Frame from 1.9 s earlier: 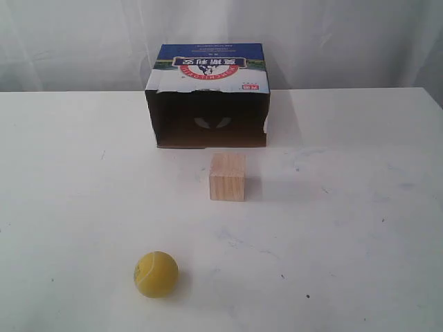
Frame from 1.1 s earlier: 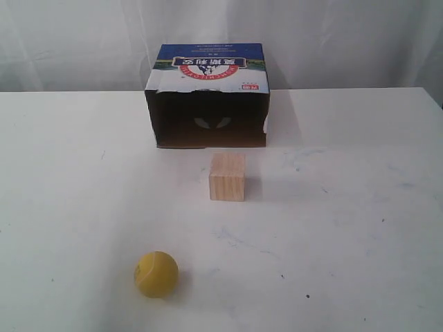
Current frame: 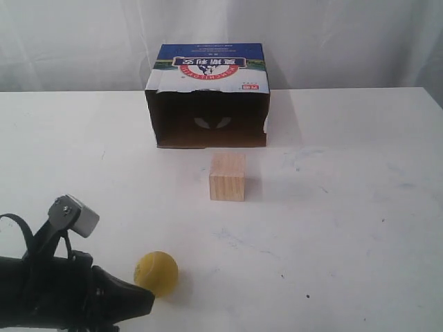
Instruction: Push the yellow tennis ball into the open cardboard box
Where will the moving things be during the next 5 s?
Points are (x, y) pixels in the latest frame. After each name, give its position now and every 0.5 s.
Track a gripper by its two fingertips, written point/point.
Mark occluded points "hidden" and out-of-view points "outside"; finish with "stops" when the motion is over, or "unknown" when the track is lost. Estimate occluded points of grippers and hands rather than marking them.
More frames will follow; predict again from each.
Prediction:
yellow tennis ball: (156, 275) (156, 275) (156, 275) (170, 261) (173, 239) (178, 227) (186, 209) (190, 194) (195, 192) (196, 191) (191, 188)
robot's left gripper: (148, 301)/(150, 302) (149, 289)/(151, 291) (154, 272)/(155, 274) (182, 241)/(183, 243) (187, 201)/(189, 203) (193, 204)/(195, 206) (201, 225)/(202, 226) (204, 195)/(206, 196) (215, 195)/(216, 197) (213, 195)/(215, 196) (205, 204)/(206, 205)

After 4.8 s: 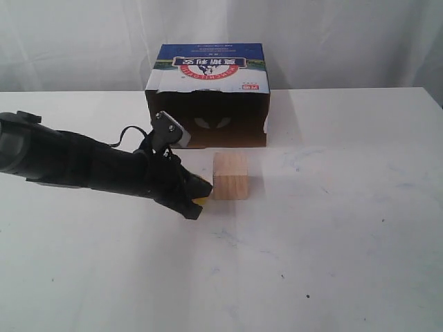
yellow tennis ball: (194, 190) (188, 185) (182, 180) (178, 172) (176, 167) (174, 165) (173, 160) (170, 149) (168, 142) (171, 143) (174, 146)
robot's left gripper: (205, 193)/(206, 194) (202, 188)/(204, 189) (179, 169)/(180, 169) (187, 156)/(188, 157) (182, 144)/(183, 145) (174, 140)/(175, 141) (179, 180)/(181, 181) (183, 171)/(184, 171) (185, 162)/(186, 163) (196, 140)/(198, 141) (185, 134)/(186, 134)

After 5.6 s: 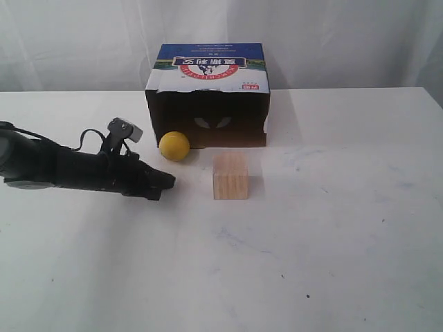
yellow tennis ball: (174, 146) (181, 120) (198, 94) (203, 102) (193, 112) (179, 119) (198, 120) (208, 125) (201, 125) (189, 121) (189, 120)
robot's left gripper: (174, 182)/(175, 183) (185, 124)/(186, 125) (186, 131)/(187, 131) (134, 155)/(135, 156) (35, 32)/(38, 33) outside (87, 68)/(89, 70) outside outside outside outside

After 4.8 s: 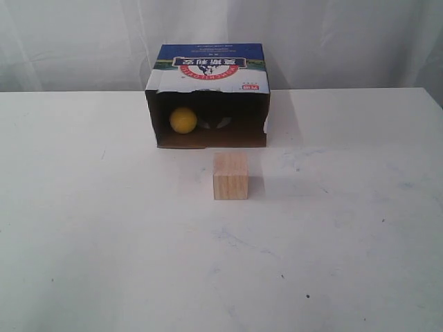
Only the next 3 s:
yellow tennis ball: (183, 120) (195, 121) (195, 122) (192, 119) (190, 120) (187, 125) (201, 123)

